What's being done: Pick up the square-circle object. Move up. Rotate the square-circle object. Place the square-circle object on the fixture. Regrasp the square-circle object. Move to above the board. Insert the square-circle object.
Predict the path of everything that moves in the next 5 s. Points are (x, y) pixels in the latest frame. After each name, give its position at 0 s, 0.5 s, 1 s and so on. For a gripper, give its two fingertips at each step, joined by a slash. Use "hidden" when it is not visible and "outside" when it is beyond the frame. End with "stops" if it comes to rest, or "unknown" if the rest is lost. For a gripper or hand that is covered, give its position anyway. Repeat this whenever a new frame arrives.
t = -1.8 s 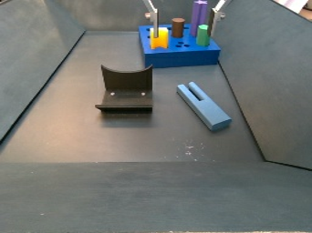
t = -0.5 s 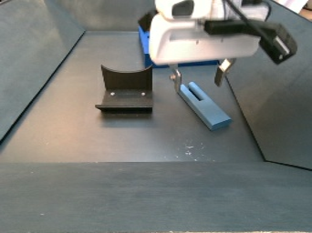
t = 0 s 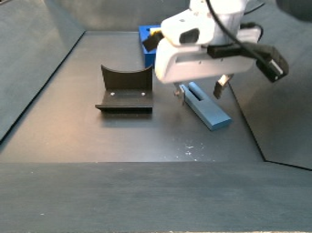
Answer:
light blue two-pronged square-circle object: (203, 106) (200, 107) (201, 108) (202, 104) (204, 98) (204, 83) (202, 78) (200, 78) (199, 78) (200, 78) (202, 78)
gripper: (182, 104)/(214, 98) (188, 109)/(207, 105) (192, 110)/(206, 107) (193, 110)/(207, 108) (195, 100)/(209, 97) (191, 84)/(207, 81) (191, 80)/(208, 80) (191, 78)/(209, 82) (192, 77)/(208, 83) (194, 76)/(206, 84) (197, 75)/(203, 85)

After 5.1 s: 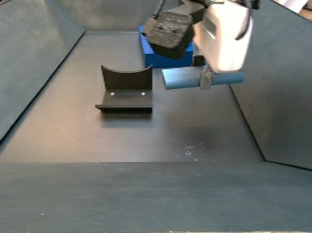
light blue two-pronged square-circle object: (202, 78) (203, 78) (204, 78) (204, 79) (204, 78) (204, 80) (202, 90) (199, 103) (198, 106) (197, 109) (196, 110)
gripper: (197, 75)/(202, 85) (200, 76)/(199, 85) (203, 76)/(196, 84) (206, 77)/(193, 83) (207, 79)/(191, 81) (208, 80)/(190, 80) (206, 93)/(190, 93) (202, 109)/(187, 109) (212, 103)/(177, 104) (217, 83)/(179, 83) (220, 72)/(182, 77)

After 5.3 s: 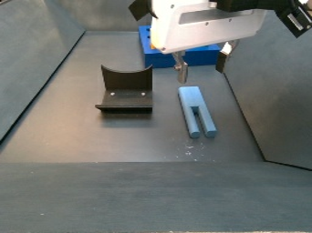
gripper: (217, 71)/(184, 81) (211, 69)/(189, 84) (205, 67)/(196, 87) (198, 67)/(204, 88) (192, 67)/(211, 87) (186, 68)/(217, 85) (183, 71)/(220, 82) (180, 74)/(221, 79) (181, 78)/(221, 78) (179, 96)/(216, 96) (178, 110)/(212, 110)

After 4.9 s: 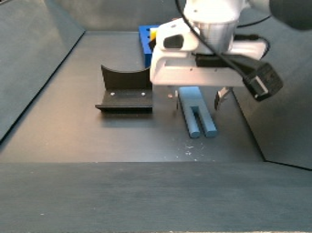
light blue two-pronged square-circle object: (196, 110) (196, 107) (200, 91) (204, 70) (209, 46) (200, 29) (178, 24) (158, 21) (142, 21) (128, 23) (126, 23)
gripper: (178, 108)/(213, 108) (186, 106)/(202, 107) (188, 92)/(205, 92) (191, 72)/(209, 72) (195, 46)/(216, 47) (185, 30)/(206, 31) (164, 24)/(184, 26) (146, 22)/(166, 24) (132, 24)/(151, 26) (118, 22)/(137, 23) (116, 21)/(135, 21)

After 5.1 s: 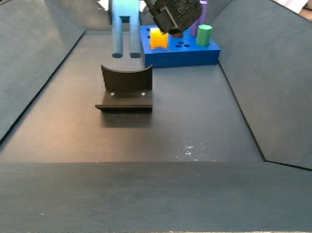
light blue two-pronged square-circle object: (126, 23) (128, 48) (127, 72) stops
gripper: (116, 21)/(135, 21) (118, 44)/(135, 43) (118, 73)/(134, 73) (118, 75)/(133, 75) (105, 63)/(141, 63) (100, 36)/(140, 35) (119, 34)/(159, 34) (142, 34)/(182, 34) (159, 48)/(192, 52) (161, 49)/(190, 55) (164, 51)/(187, 57)

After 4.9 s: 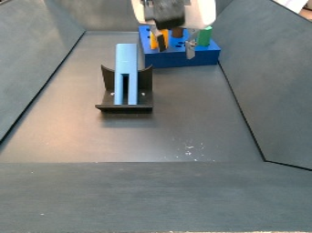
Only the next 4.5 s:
gripper: (163, 51)/(188, 57) (165, 54)/(183, 55) (169, 57)/(177, 48) (174, 60)/(175, 46) (175, 61)/(176, 46) (172, 60)/(175, 45) (158, 59)/(159, 45) (147, 59)/(146, 45) (139, 60)/(135, 46) (134, 60)/(129, 46)

